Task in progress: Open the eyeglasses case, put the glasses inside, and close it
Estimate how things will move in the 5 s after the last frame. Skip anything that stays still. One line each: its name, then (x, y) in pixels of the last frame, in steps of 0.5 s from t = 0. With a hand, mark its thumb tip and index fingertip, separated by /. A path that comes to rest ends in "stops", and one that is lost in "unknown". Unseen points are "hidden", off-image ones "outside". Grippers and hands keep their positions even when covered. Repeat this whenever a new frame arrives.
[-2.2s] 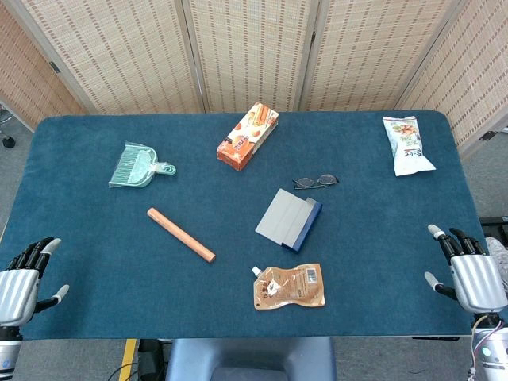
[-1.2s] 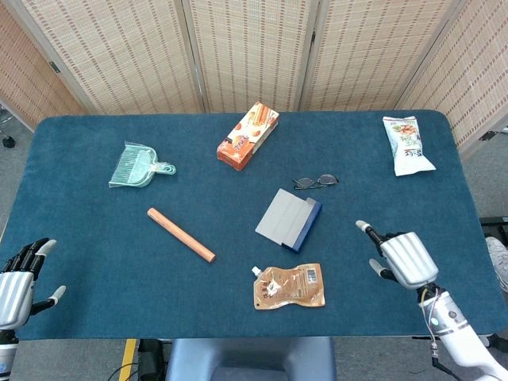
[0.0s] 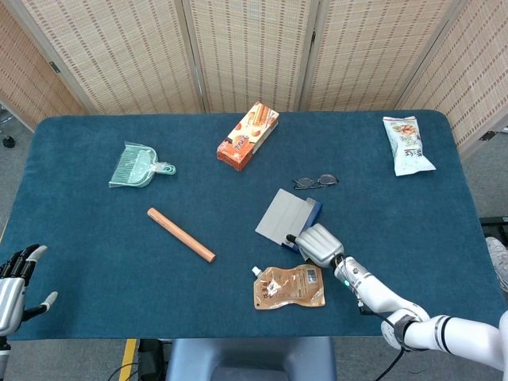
blue folding glasses case: (290, 221) (302, 229) (314, 231) (314, 231) (306, 240) (301, 246) (301, 245) (305, 238) (307, 229) stops
left robot hand: (56, 294)/(45, 248) (60, 292)/(52, 247) (65, 291)/(57, 244) (64, 291)/(56, 245) (62, 292)/(53, 246) (63, 293)/(54, 247) (65, 293)/(56, 248) (60, 296)/(50, 250) (58, 297)/(49, 251) (59, 298)/(49, 252) (52, 304)/(40, 259)
right robot hand: (303, 256)/(288, 239) (332, 263)/(319, 246) (359, 242)/(344, 220) (345, 224)/(333, 203) (311, 227)/(298, 207) (311, 242)/(296, 224) (330, 252)/(315, 235) (330, 237)/(315, 217) (329, 228)/(312, 198) (329, 205)/(317, 170) (319, 191)/(306, 161)

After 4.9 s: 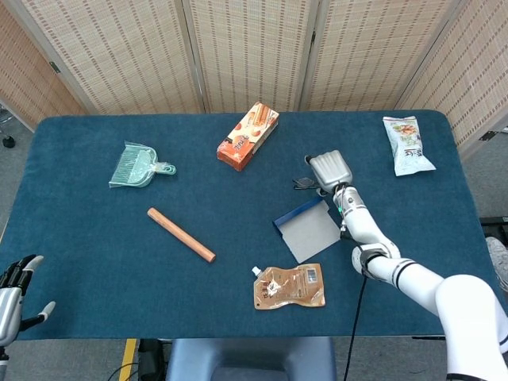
dark-framed eyeglasses: (316, 182) (315, 182) (315, 182) (314, 187) (315, 188) (318, 186) (312, 194) (311, 227) (309, 235) (302, 237) (302, 242)
right robot hand: (319, 191)/(306, 160) (318, 192)/(307, 167) (317, 194)/(308, 177) (317, 197)/(309, 182) (318, 196)/(311, 181) (321, 193)/(314, 174) (317, 200)/(307, 179) (319, 232)/(304, 211) (318, 241)/(301, 217) (320, 244)/(295, 208) (320, 251)/(292, 211)

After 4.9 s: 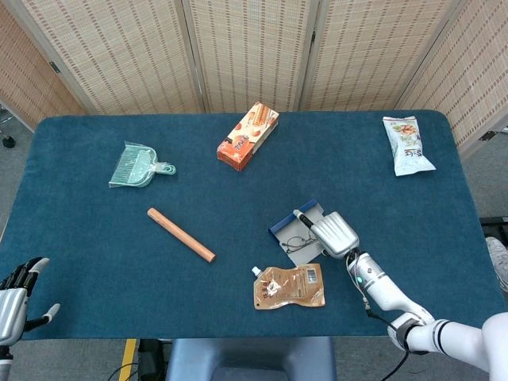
blue folding glasses case: (304, 231) (304, 231) (303, 231) (300, 228) (299, 228) (299, 228) (310, 215) stops
dark-framed eyeglasses: (302, 242) (301, 240) (295, 226) (295, 218) (295, 217) (297, 215) (304, 204) stops
left robot hand: (58, 306)/(48, 260) (56, 306)/(45, 260) (53, 307)/(42, 262) (51, 307)/(39, 262) (52, 308)/(40, 262) (51, 309)/(39, 263) (48, 310)/(37, 264) (51, 309)/(38, 263) stops
right robot hand: (324, 252)/(295, 212) (305, 246)/(277, 205) (298, 233)/(270, 193) (295, 223)/(272, 182) (307, 220)/(284, 178) (315, 211)/(295, 170) (323, 196)/(306, 152) (318, 214)/(292, 168) (319, 244)/(298, 205) (313, 248)/(294, 207) (312, 248)/(293, 209)

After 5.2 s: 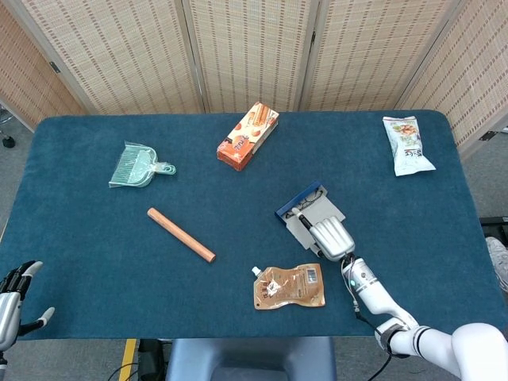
blue folding glasses case: (310, 215) (310, 215) (308, 210) (306, 204) (305, 201) (305, 201) (309, 217) (310, 226) (307, 226) (305, 223) (304, 221)
dark-framed eyeglasses: (304, 204) (304, 204) (304, 198) (303, 195) (303, 194) (303, 194) (309, 211) (310, 223) hidden hidden hidden
right robot hand: (312, 248)/(294, 210) (313, 247)/(294, 207) (309, 241)/(292, 203) (306, 231)/(293, 200) (308, 223)/(298, 199) (314, 220)/(307, 201) (319, 234)/(312, 216) (318, 240)/(309, 223) (312, 236)/(297, 214) (308, 232)/(286, 202) (308, 228)/(286, 194)

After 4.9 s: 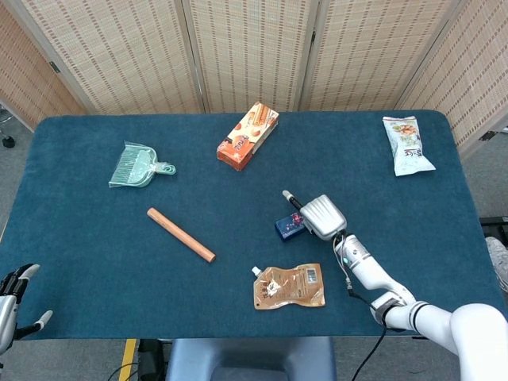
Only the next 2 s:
left robot hand: (51, 313)/(38, 267) (54, 311)/(42, 265) (53, 312)/(40, 266) (55, 308)/(43, 262) (60, 299)/(48, 253)
right robot hand: (306, 226)/(285, 193) (313, 232)/(290, 198) (311, 230)/(294, 204) (317, 227)/(301, 198) (348, 225)/(333, 183)

